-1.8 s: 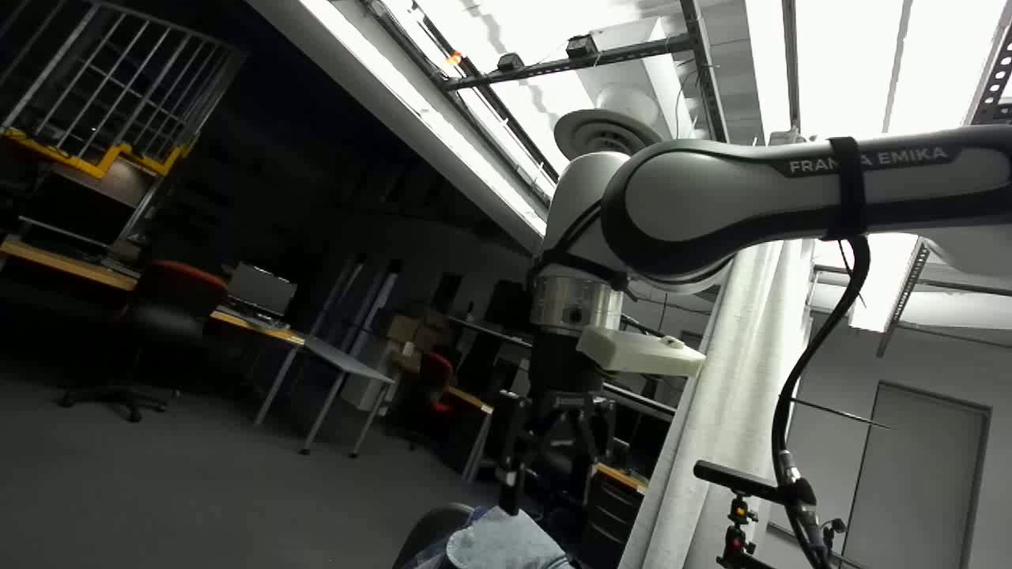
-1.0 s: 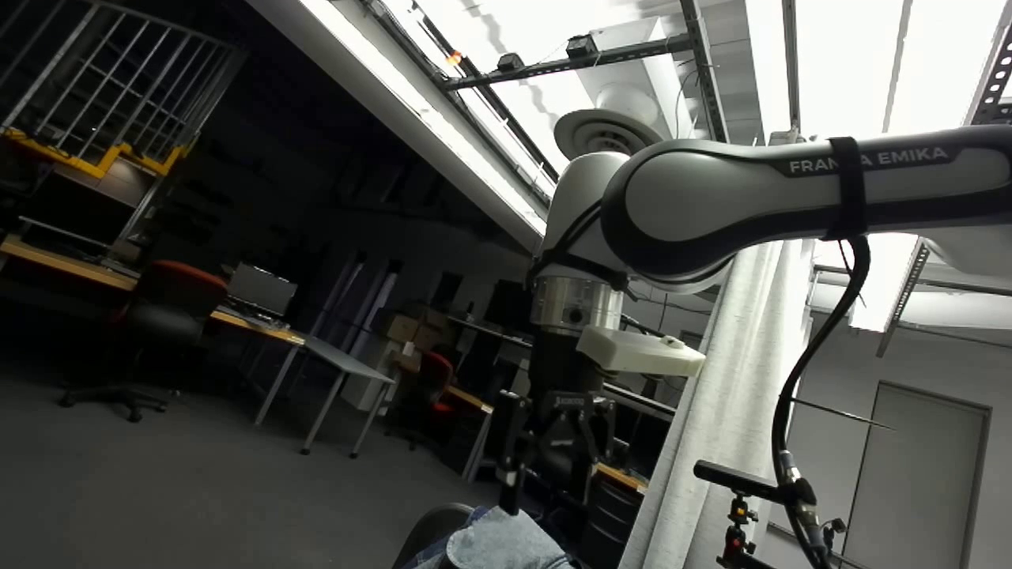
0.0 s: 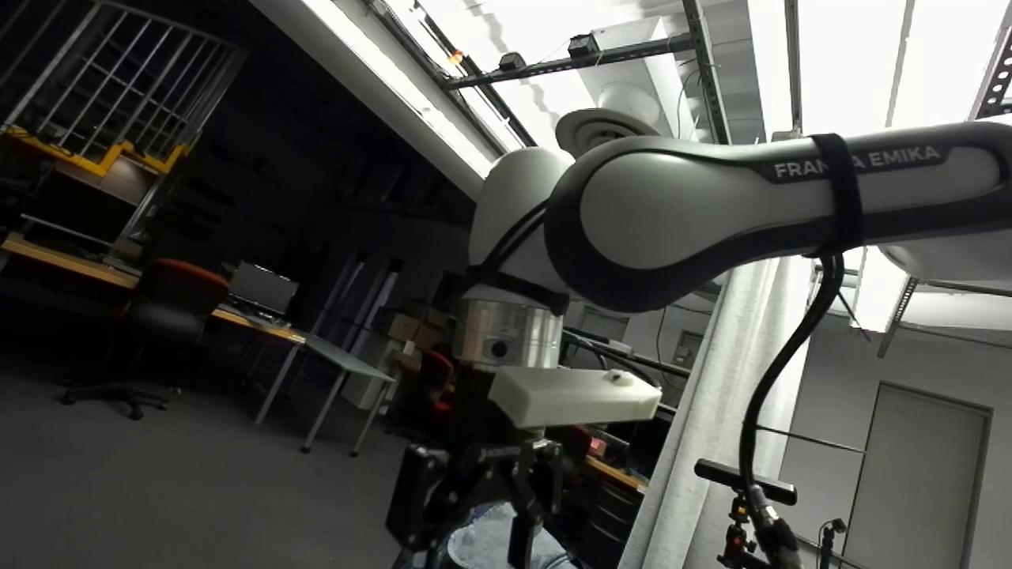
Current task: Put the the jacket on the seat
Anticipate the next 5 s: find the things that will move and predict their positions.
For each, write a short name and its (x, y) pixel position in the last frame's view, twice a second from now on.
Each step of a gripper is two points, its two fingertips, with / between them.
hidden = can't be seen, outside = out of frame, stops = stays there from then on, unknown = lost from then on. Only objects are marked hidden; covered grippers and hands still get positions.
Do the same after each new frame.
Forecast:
gripper: (515, 562)/outside outside outside outside outside (535, 535)/(478, 527) (571, 531)/(519, 520) (576, 546)/(526, 534) (553, 535)/(502, 521) (538, 567)/(483, 555) outside

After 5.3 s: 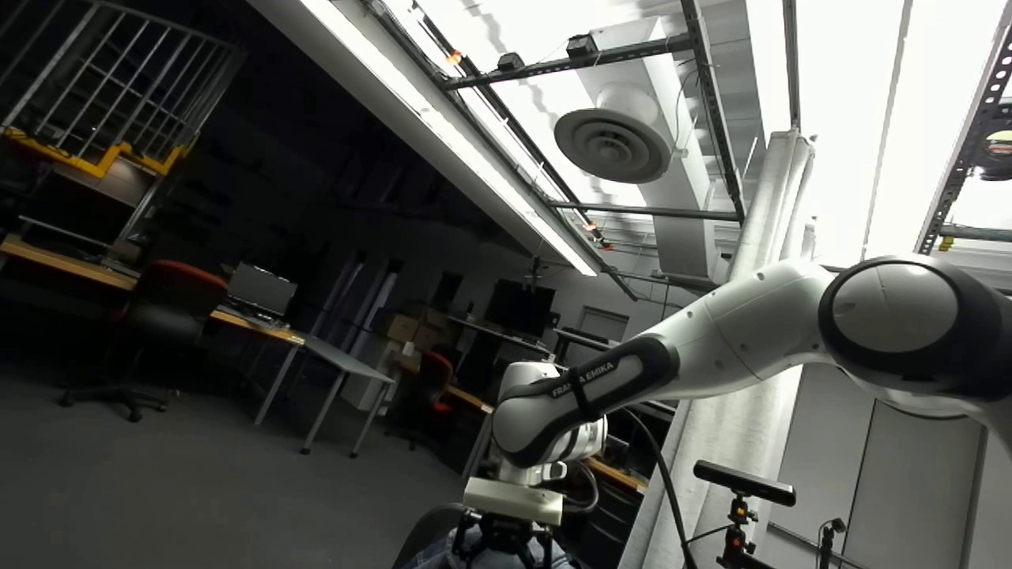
blue denim jacket: (495, 545) (495, 546) (494, 548) (483, 542) (455, 521) (423, 495) (368, 454) (284, 438) (276, 491) (359, 545) hidden
gripper: outside outside outside outside/(474, 567) (442, 483)/(439, 482) (408, 396)/(405, 394) (391, 317)/(388, 315) (385, 302)/(381, 300) (376, 400)/(372, 398) (404, 521)/(400, 521) outside

